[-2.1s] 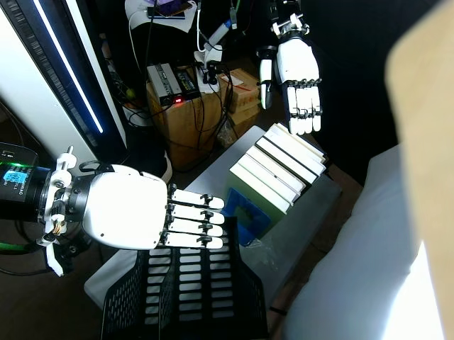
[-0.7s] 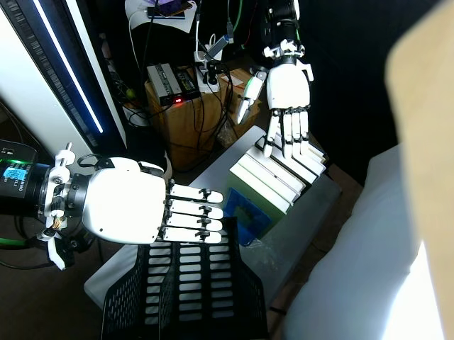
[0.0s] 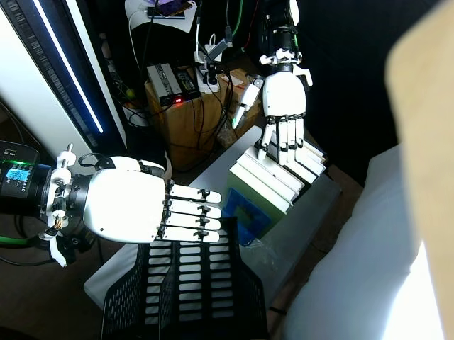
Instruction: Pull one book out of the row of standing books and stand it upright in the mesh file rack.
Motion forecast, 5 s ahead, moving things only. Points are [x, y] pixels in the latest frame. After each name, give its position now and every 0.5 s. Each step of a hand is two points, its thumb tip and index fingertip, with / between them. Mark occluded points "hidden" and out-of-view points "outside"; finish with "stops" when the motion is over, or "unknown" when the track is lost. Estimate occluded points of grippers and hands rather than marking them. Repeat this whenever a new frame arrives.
cream hardcover book: [266, 179] [262, 176] [252, 168] [245, 164] [239, 162] stops
left robot hand: [163, 169]/[221, 198] [162, 170]/[219, 200] [162, 171]/[218, 202] [161, 172]/[216, 204] [160, 173]/[215, 205] [157, 172]/[213, 201] [153, 169]/[210, 192] [176, 152]/[220, 159] [207, 135]/[239, 130] [217, 128]/[249, 121] [219, 123]/[252, 116]
right robot hand: [234, 127]/[260, 159] [225, 124]/[255, 155] [211, 109]/[237, 145] [198, 98]/[221, 134] [193, 94]/[206, 125] [211, 87]/[225, 112] [240, 76]/[266, 96] [275, 69]/[318, 80] [299, 64]/[350, 66] [304, 61]/[354, 61] [301, 61]/[350, 62]

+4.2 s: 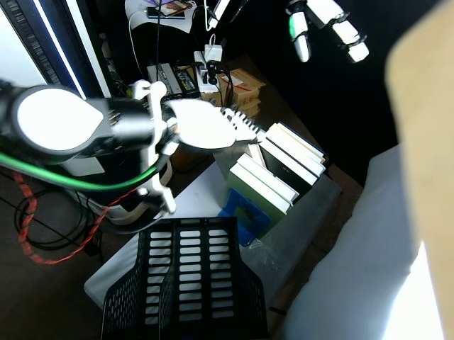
left robot hand: [216, 131]/[248, 124] [218, 126]/[250, 119] [220, 121]/[253, 114] [221, 115]/[255, 108] [215, 110]/[251, 98] [207, 109]/[249, 87] [200, 115]/[248, 89] [196, 126]/[243, 100] [197, 131]/[240, 109] [199, 136]/[237, 117] [202, 140]/[234, 124]
right robot hand: [305, 61]/[357, 61] [303, 61]/[353, 62] [300, 61]/[348, 63] [298, 62]/[344, 64] [299, 59]/[344, 61] [301, 55]/[344, 56] stops

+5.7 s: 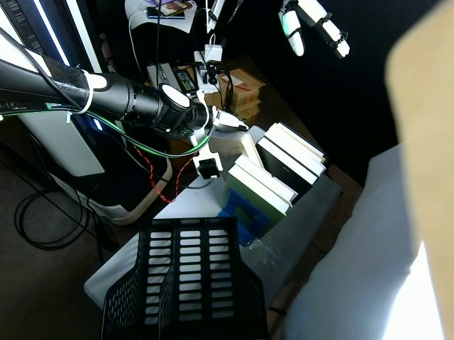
cream hardcover book: [235, 159] [235, 160] [236, 160] [238, 162] [242, 166] [244, 169] [246, 170] [253, 169] [263, 169] [283, 169] [317, 167]
left robot hand: [206, 145]/[230, 133] [207, 146]/[230, 134] [208, 146]/[230, 135] [211, 148]/[232, 138] [215, 151]/[235, 143] [217, 152]/[238, 144] [218, 152]/[240, 144] [222, 151]/[246, 143] [232, 148]/[257, 138] [248, 142]/[277, 131] [277, 133]/[313, 119]
right robot hand: [300, 55]/[343, 56] [302, 55]/[345, 56] [304, 55]/[347, 57] [308, 58]/[353, 60] [313, 64]/[361, 65] [315, 66]/[364, 67] [314, 66]/[364, 67] [312, 71]/[362, 72] [311, 73]/[362, 75] stops

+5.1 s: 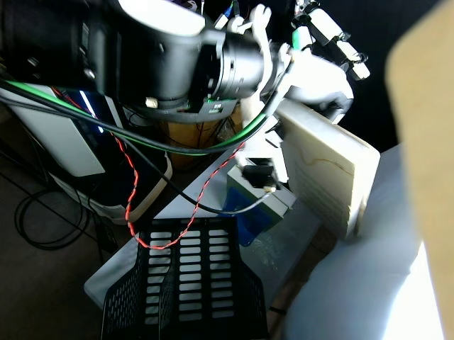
cream hardcover book: [324, 167] [360, 161] [379, 162] [374, 196] [355, 240] [324, 250] [305, 252] [296, 246] [293, 246] [296, 244] [282, 240]
black mesh file rack: [184, 285] [184, 285] [184, 285] [184, 285] [184, 285] [184, 285] [185, 285] [190, 284] [200, 280] [199, 282] [196, 285]
left robot hand: [284, 131]/[321, 117] [312, 115]/[358, 92] [333, 123]/[382, 89] [318, 146]/[380, 113] [286, 174]/[359, 149] [268, 187]/[331, 169] [256, 198]/[312, 183] [255, 199]/[301, 187] [249, 202]/[296, 191] [256, 195]/[302, 183] [250, 186]/[295, 177]
right robot hand: [309, 75]/[362, 78] [309, 75]/[362, 78] [309, 76]/[361, 79] [308, 77]/[360, 80] [306, 78]/[359, 81] [305, 78]/[357, 82] [304, 78]/[356, 82] [303, 77]/[353, 81] stops

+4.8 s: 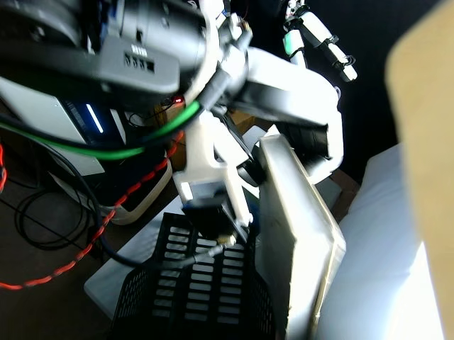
cream hardcover book: [298, 243] [261, 235] [236, 227] [227, 239] [232, 246] [237, 253] [236, 255] [234, 256] stops
left robot hand: [262, 188]/[307, 176] [231, 181]/[277, 175] [208, 181]/[253, 174] [207, 200]/[247, 200] [212, 209]/[251, 209] [216, 217]/[255, 217] [215, 219]/[257, 219] [214, 221]/[258, 221] [213, 223]/[260, 223] [227, 198]/[283, 198] [233, 172]/[298, 173]

